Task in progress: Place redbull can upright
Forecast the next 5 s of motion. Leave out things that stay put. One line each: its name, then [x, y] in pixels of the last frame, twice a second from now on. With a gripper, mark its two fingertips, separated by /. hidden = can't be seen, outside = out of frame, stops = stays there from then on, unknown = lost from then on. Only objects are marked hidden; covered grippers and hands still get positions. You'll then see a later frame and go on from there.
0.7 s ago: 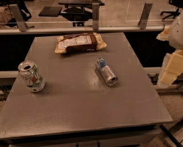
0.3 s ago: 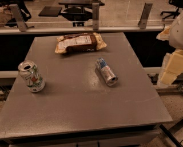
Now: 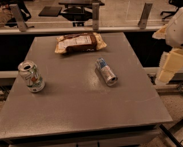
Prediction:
blue and silver Red Bull can: [106, 72] [106, 72] [106, 72] [106, 72] [106, 72] [106, 72] [106, 72] [106, 72] [107, 71] [106, 67] [100, 59]
robot gripper with yellow fingers: [152, 36]/[158, 84] [137, 34]/[151, 79] [120, 35]/[144, 76] [104, 40]/[139, 75] [94, 51]/[137, 74] [88, 61]/[132, 73] [86, 66]/[130, 73] [88, 70]/[125, 75] [95, 73]/[118, 76] [97, 71]/[113, 74] [90, 60]/[106, 67]

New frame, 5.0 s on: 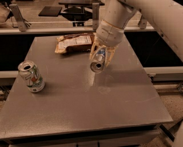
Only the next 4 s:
blue and silver Red Bull can: [100, 59] [95, 59] [92, 59] [90, 61] [89, 62] [87, 64] [85, 67] [84, 69] [84, 69]
robot gripper with yellow fingers: [90, 60]/[106, 67] [87, 55]/[100, 65] [86, 53]/[95, 65] [86, 54]/[91, 65] [87, 54]/[87, 65] [86, 56]/[85, 66] [85, 58]/[84, 68] [84, 58]/[85, 73] [82, 52]/[93, 83]

